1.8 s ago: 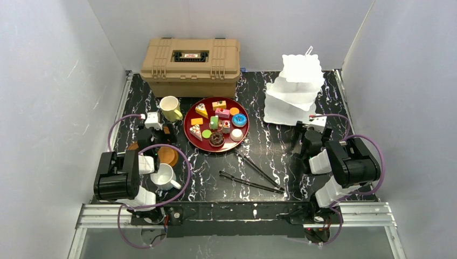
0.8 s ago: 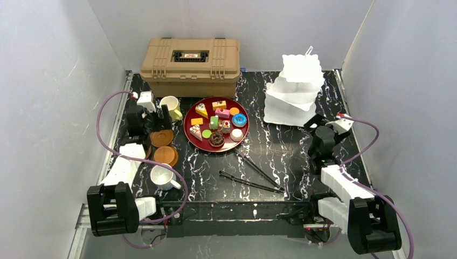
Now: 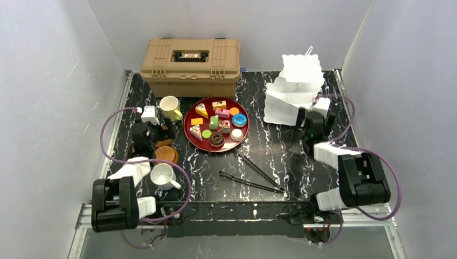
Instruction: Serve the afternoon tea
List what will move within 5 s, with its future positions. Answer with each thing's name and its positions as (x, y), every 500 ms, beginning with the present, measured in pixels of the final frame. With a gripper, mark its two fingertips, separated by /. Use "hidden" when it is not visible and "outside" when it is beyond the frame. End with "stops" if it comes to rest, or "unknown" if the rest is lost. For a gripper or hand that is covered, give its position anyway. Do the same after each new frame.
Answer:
white three-tier cake stand: (293, 91) (297, 89) (299, 87) (299, 87) (299, 87) (298, 88) (292, 96) (291, 113) (287, 124) (290, 121) (292, 120)
robot's left gripper: (155, 125)/(175, 125) (157, 114)/(177, 115) (156, 109)/(176, 109) (157, 111)/(176, 110) (158, 113)/(177, 112) (160, 113)/(178, 113) (159, 113)/(177, 113) (159, 113)/(177, 114) (160, 114)/(178, 114) (160, 114)/(178, 115) (162, 117)/(180, 118)
robot's right gripper: (305, 118)/(324, 122) (313, 102)/(333, 112) (317, 75)/(340, 83) (303, 55)/(319, 59) (311, 45)/(321, 47) (312, 45)/(312, 45) (306, 50)/(306, 50) (300, 70)/(300, 70) (294, 77)/(294, 77) (298, 81)/(298, 81) (292, 83)/(315, 75)

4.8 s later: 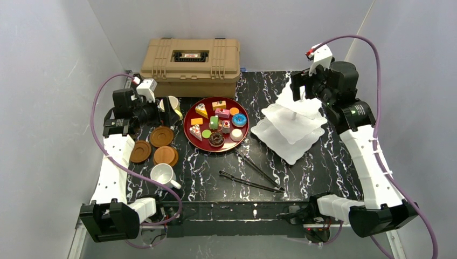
black serving tongs: (254, 177) (254, 177) (254, 177) (254, 177) (251, 179) (243, 172) (234, 166) (225, 166) stops
robot's left gripper: (161, 116)/(179, 117) (163, 118)/(181, 121) (163, 117)/(181, 120) (165, 119)/(182, 123) (165, 118)/(183, 122) (180, 120)/(195, 129) (193, 126)/(203, 141) (200, 136)/(204, 150) (201, 148)/(202, 154) (201, 153)/(201, 153) (204, 151)/(204, 152)
robot's right gripper: (291, 84)/(313, 76) (285, 90)/(307, 81) (232, 150)/(248, 135) (249, 170)/(263, 160) (250, 174)/(259, 170) (251, 168)/(251, 168) (235, 160)/(235, 160) (227, 160)/(227, 160) (222, 159)/(222, 159) (217, 165)/(221, 149) (237, 160)/(241, 138)

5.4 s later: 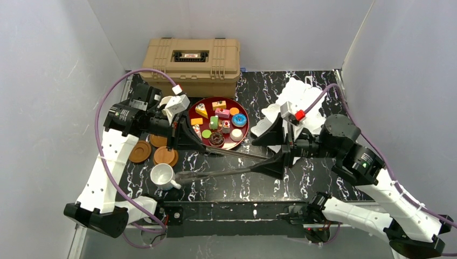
black serving tongs: (226, 163) (221, 162) (221, 149) (221, 136) (224, 127) (225, 125) (228, 124) (238, 128) (260, 153) (241, 154) (214, 159)
robot's left gripper: (206, 148)/(206, 149) (207, 146)/(207, 147) (207, 139)/(206, 140) (200, 125)/(200, 126) (201, 120)/(201, 121) (201, 121)/(201, 122) (201, 119)/(201, 129) (192, 102)/(201, 121) (185, 101)/(198, 123) (207, 134)/(211, 153) (205, 132)/(215, 150)
robot's right gripper: (249, 167)/(250, 144) (236, 170)/(235, 150) (252, 170)/(253, 147) (239, 149)/(242, 130) (233, 127)/(232, 111) (229, 122)/(229, 109) (231, 121)/(232, 111) (235, 118)/(239, 108) (233, 114)/(234, 113) (219, 111)/(222, 109) (194, 114)/(198, 112)

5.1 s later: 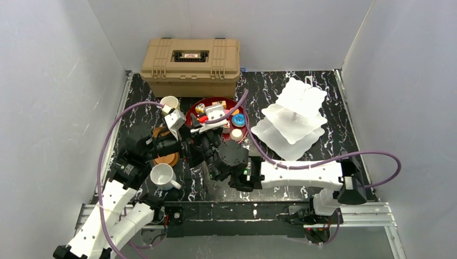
black serving tongs: (206, 160) (198, 153) (199, 145) (204, 139) (209, 136) (209, 134) (206, 133) stops
robot's left gripper: (204, 134)/(214, 152) (204, 135)/(213, 149) (208, 146)/(208, 147) (208, 141)/(209, 143) (209, 143)/(209, 145) (209, 140)/(210, 142) (207, 141)/(207, 143) (206, 140)/(207, 142) (206, 139)/(207, 141) (207, 141)/(208, 144) (204, 134)/(212, 153)
robot's right gripper: (193, 112)/(198, 111) (194, 108)/(199, 107) (197, 107)/(203, 106) (199, 114)/(226, 110) (203, 117)/(230, 111) (195, 111)/(222, 103) (180, 99)/(206, 90) (205, 115)/(220, 106) (204, 142)/(214, 133) (204, 132)/(210, 127) (207, 130)/(207, 130)

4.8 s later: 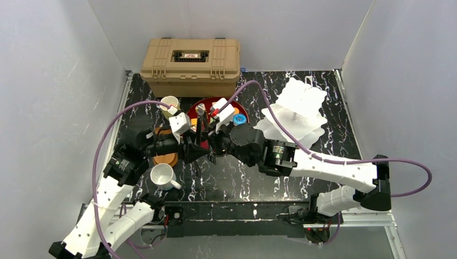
black serving tongs: (203, 134) (210, 124) (206, 123) (202, 124) (204, 124) (203, 125) (204, 125) (203, 126) (203, 129) (202, 125) (202, 125)
robot's right gripper: (202, 131)/(202, 131) (211, 116)/(211, 116) (207, 117)/(208, 116) (207, 129)/(226, 116) (194, 143)/(208, 122) (202, 140)/(215, 120) (213, 134)/(228, 114) (201, 127)/(210, 108) (199, 136)/(205, 117) (203, 140)/(207, 119) (191, 139)/(202, 120)

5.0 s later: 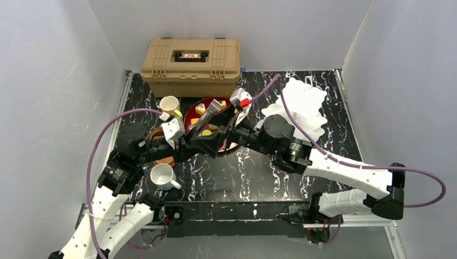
black serving tongs: (202, 125) (200, 125) (201, 125) (201, 125) (201, 125) (201, 125) (202, 124) (203, 123) (207, 121) (209, 119) (210, 118)
robot's left gripper: (204, 142)/(206, 146) (203, 141)/(205, 145) (204, 142)/(205, 146) (203, 142)/(205, 146) (203, 142)/(205, 146) (203, 142)/(205, 146) (203, 142)/(205, 146) (203, 140)/(205, 144) (200, 133)/(209, 158) (179, 119)/(197, 139) (186, 114)/(201, 139)
robot's right gripper: (190, 139)/(202, 120) (191, 141)/(208, 121) (188, 142)/(205, 122) (193, 142)/(209, 120) (215, 144)/(228, 118) (196, 141)/(207, 115) (183, 140)/(192, 114) (186, 129)/(190, 119) (190, 124)/(196, 115) (211, 112)/(216, 106) (207, 109)/(211, 106)

